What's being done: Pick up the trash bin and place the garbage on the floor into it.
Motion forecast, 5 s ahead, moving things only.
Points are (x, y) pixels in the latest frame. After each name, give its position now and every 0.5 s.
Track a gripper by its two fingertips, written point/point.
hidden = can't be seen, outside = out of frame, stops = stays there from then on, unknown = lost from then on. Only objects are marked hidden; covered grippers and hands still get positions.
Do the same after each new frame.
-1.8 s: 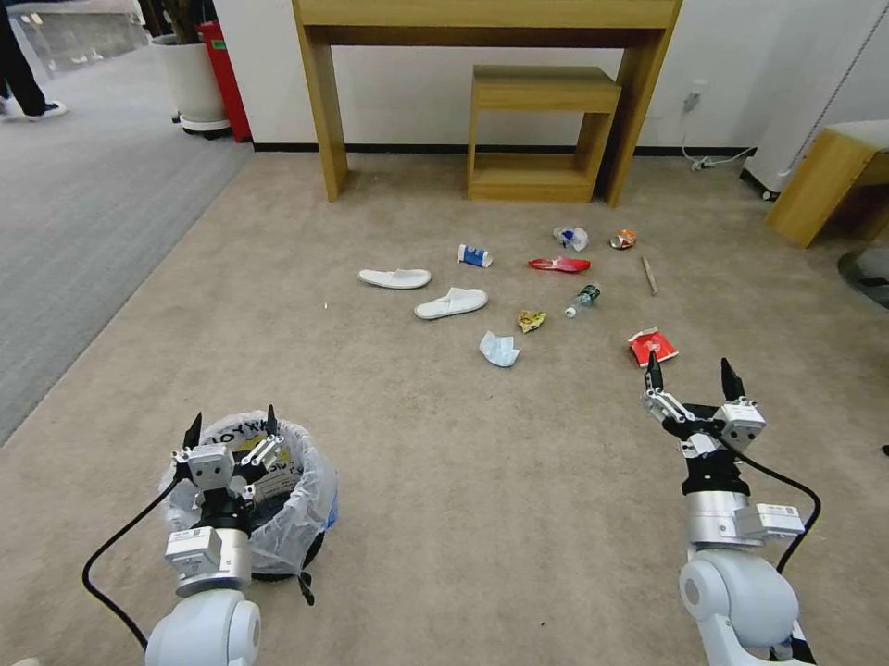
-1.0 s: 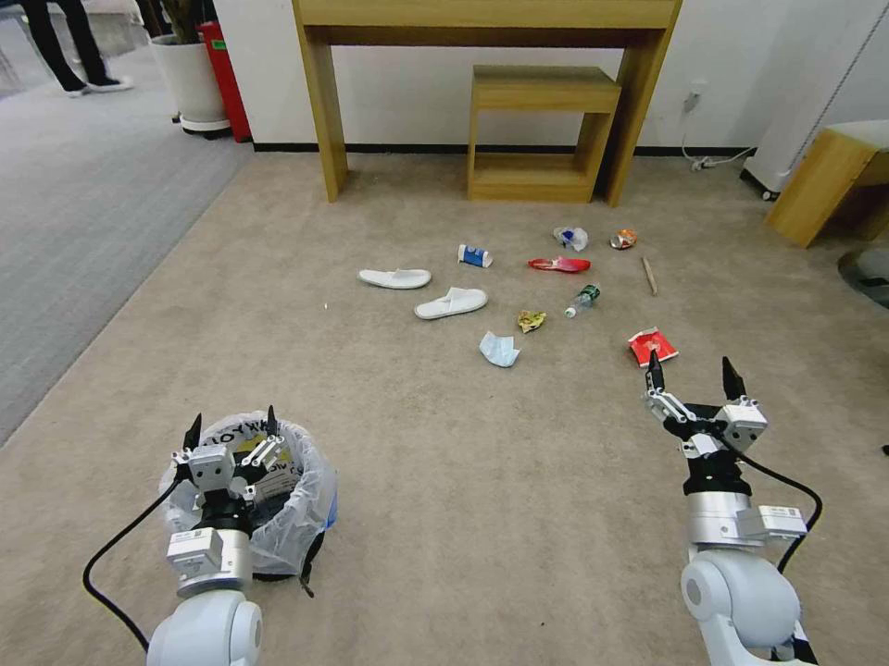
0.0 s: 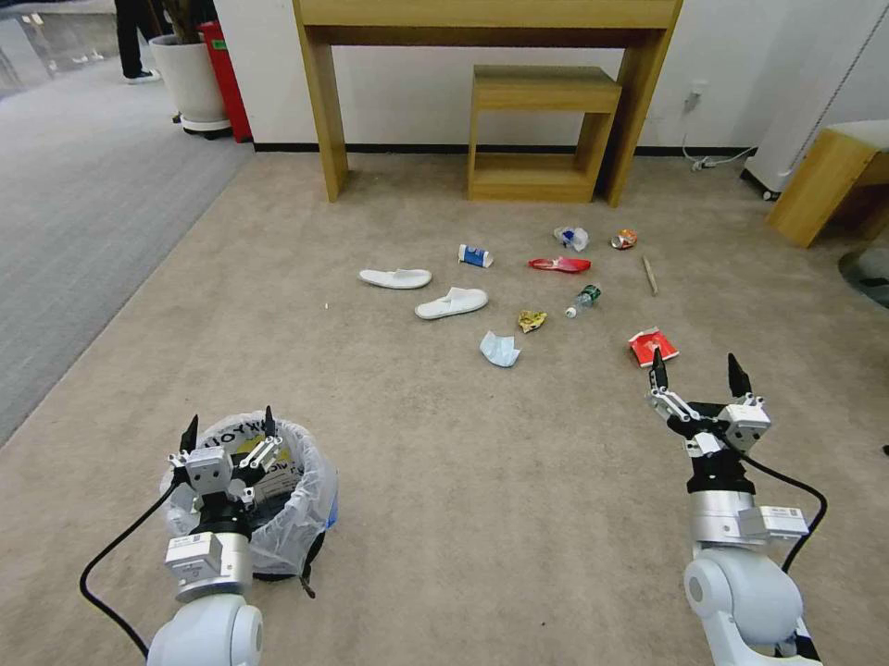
trash bin with white bag: (251, 497) (271, 496) (291, 494) (299, 494) (303, 494) (309, 495) (316, 496) (321, 503) (314, 529) stops
light blue face mask: (499, 350) (509, 349) (520, 348) (525, 348) (527, 348) (531, 349) (536, 350) (541, 354) (543, 364) stops
robot's left gripper: (200, 423)/(273, 412) (200, 424)/(273, 413) (201, 424)/(273, 413) (200, 425)/(272, 414) (199, 425)/(271, 414) (197, 424)/(270, 413) (195, 424)/(268, 413) (195, 425)/(268, 413) (195, 426)/(268, 415) (194, 431)/(266, 420) (182, 458)/(254, 442)
robot's right gripper: (732, 358)/(658, 353) (729, 359)/(655, 355) (726, 360)/(653, 356) (723, 360)/(651, 356) (721, 361)/(648, 357) (722, 361)/(649, 358) (726, 363)/(652, 359) (726, 365)/(652, 361) (722, 365)/(650, 361) (723, 367)/(650, 363) (718, 372)/(648, 368)

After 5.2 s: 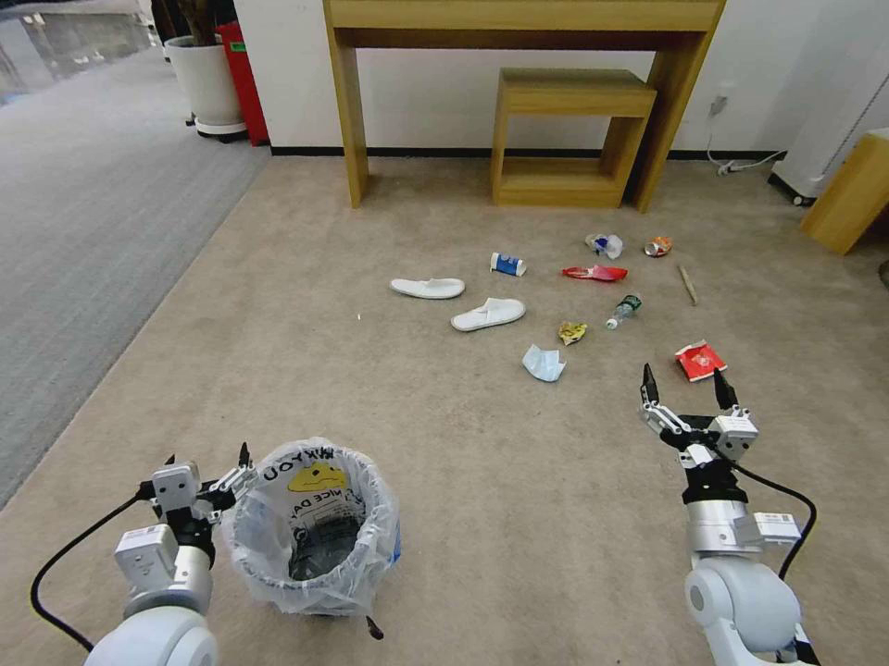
robot's left gripper: (175, 466)/(248, 451) (172, 489)/(248, 476) (179, 514)/(255, 500) (173, 546)/(250, 530) (174, 558)/(250, 541) (179, 553)/(253, 536) (189, 551)/(260, 533) (191, 551)/(260, 533) (192, 555)/(261, 536) (195, 556)/(263, 537) (215, 550)/(251, 540)
robot's right gripper: (717, 373)/(647, 369) (725, 369)/(653, 365) (733, 368)/(659, 365) (736, 370)/(662, 366) (732, 372)/(660, 369) (728, 373)/(657, 370) (725, 374)/(655, 371) stops

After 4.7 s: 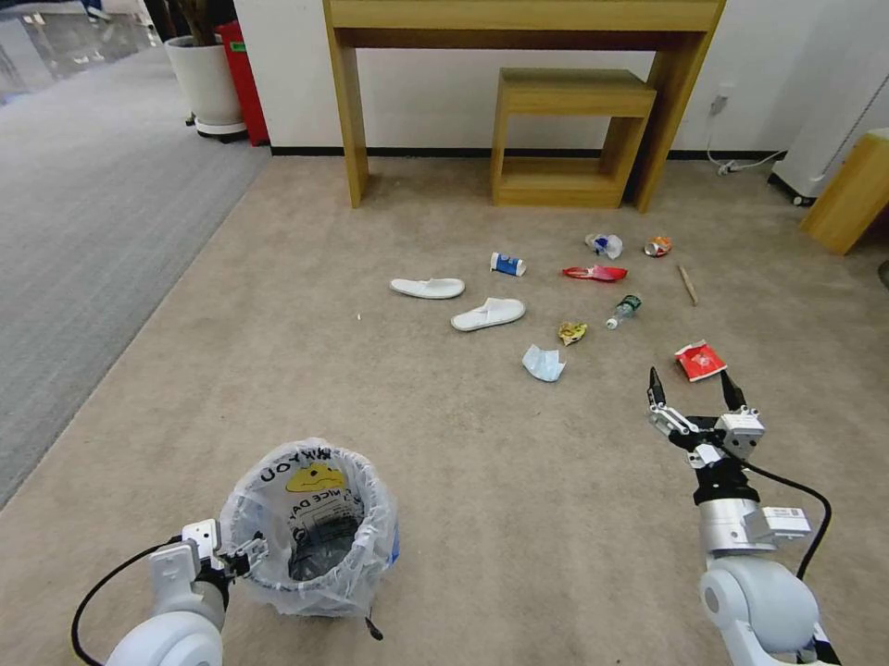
trash bin with white bag: (311, 529) (311, 528) (311, 526) (311, 524) (305, 529) (298, 520) (297, 500) (295, 493) (292, 493) stops
light blue face mask: (543, 364) (543, 364) (543, 364) (543, 364) (543, 364) (543, 364) (543, 364) (543, 364) (543, 364) (546, 374) (549, 387)
robot's left gripper: (201, 554)/(259, 537) (227, 547)/(246, 541) (244, 542)/(248, 540) (245, 537)/(249, 536) (243, 529)/(245, 529) (232, 508)/(233, 507) (229, 494)/(230, 493) (224, 485)/(226, 485) stops

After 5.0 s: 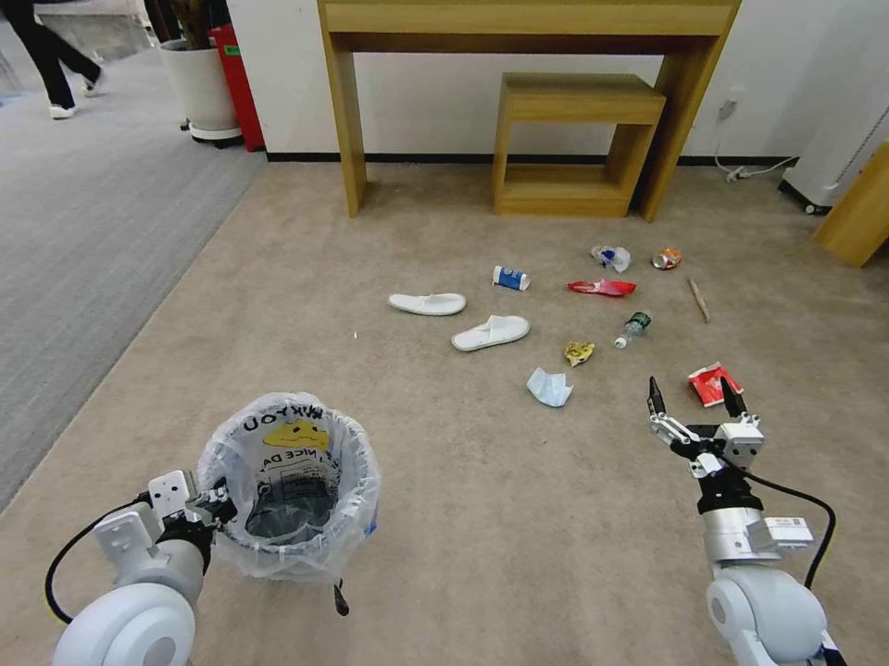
light blue face mask: (549, 387) (553, 407) (558, 427) (564, 448) (570, 474) (577, 499) (583, 525) (588, 544) (589, 551) stops
robot's right gripper: (724, 381)/(653, 381) (722, 380)/(651, 381) (721, 380)/(651, 382) (719, 382)/(649, 383) (718, 383)/(648, 385) (715, 384)/(645, 385) (714, 384)/(645, 385) (713, 383)/(644, 385) (697, 391)/(635, 392) (694, 497)/(643, 509) (659, 528)/(620, 545)

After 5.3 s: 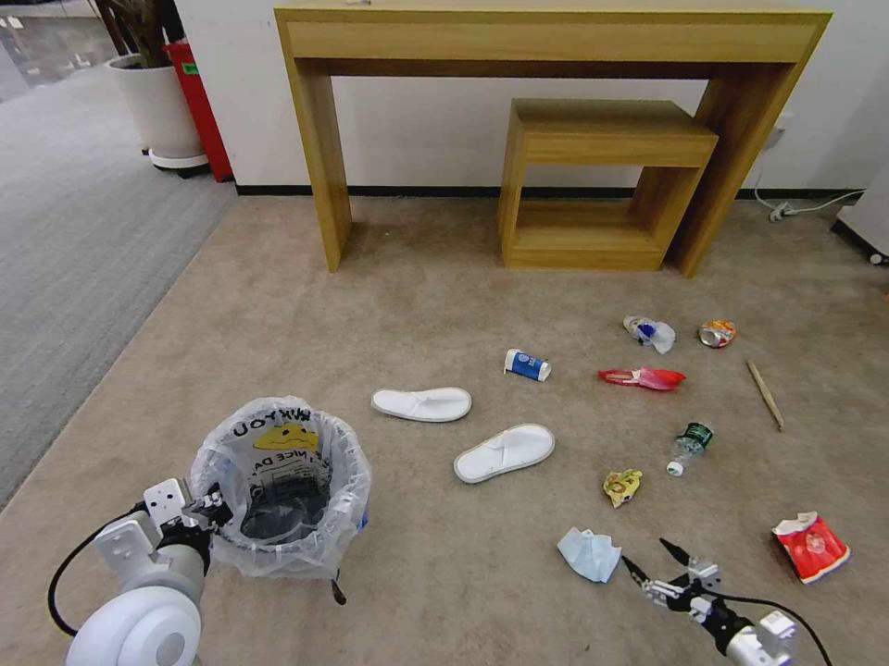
trash bin with white bag: (282, 488) (280, 489) (279, 490) (279, 493) (284, 494) (296, 495) (307, 501) stops
light blue face mask: (589, 555) (588, 554) (583, 553) (580, 543) (541, 473) (486, 414) (425, 420) (356, 449) (332, 476) (333, 480) (336, 470)
robot's left gripper: (215, 490)/(217, 489) (215, 491)/(216, 491) (214, 494)/(216, 493) (215, 497)/(216, 496) (216, 496)/(217, 495) (230, 493)/(231, 493) (241, 494)/(242, 493) (236, 499)/(237, 498) (232, 499)/(234, 499) (234, 499)/(235, 498) (239, 496)/(240, 496)
robot's right gripper: (665, 540)/(627, 557) (620, 548)/(587, 569) (593, 553)/(577, 564) (580, 548)/(580, 549) (544, 459)/(544, 459) (486, 436)/(485, 436) (426, 412)/(426, 413) (356, 448)/(356, 449) (326, 483)/(326, 483) (334, 472)/(327, 502) (354, 466)/(341, 532)

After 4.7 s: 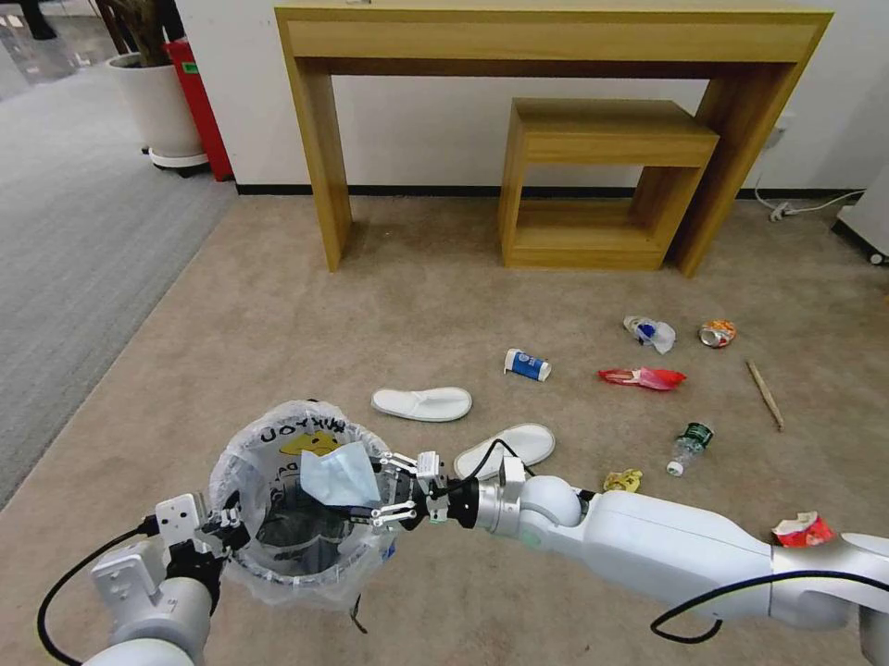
trash bin with white bag: (304, 505) (306, 501) (308, 497) (310, 492) (312, 487) (313, 484) (313, 483) (309, 483) (306, 486) stops
light blue face mask: (340, 476) (333, 467) (326, 458) (313, 447) (305, 439) (312, 434) (308, 437) (311, 476) (313, 500) stops
robot's left gripper: (236, 498)/(237, 498) (240, 494)/(241, 494) (239, 493)/(241, 492) (242, 487)/(243, 487) stops
robot's right gripper: (345, 465)/(334, 510) (349, 464)/(339, 533) (339, 455)/(338, 529) (308, 425)/(319, 500) (297, 430)/(317, 504) (315, 420)/(342, 487) (294, 409)/(323, 477) (303, 423)/(332, 490) (389, 298)/(352, 349) (534, 286)/(483, 296) (636, 294)/(577, 307)

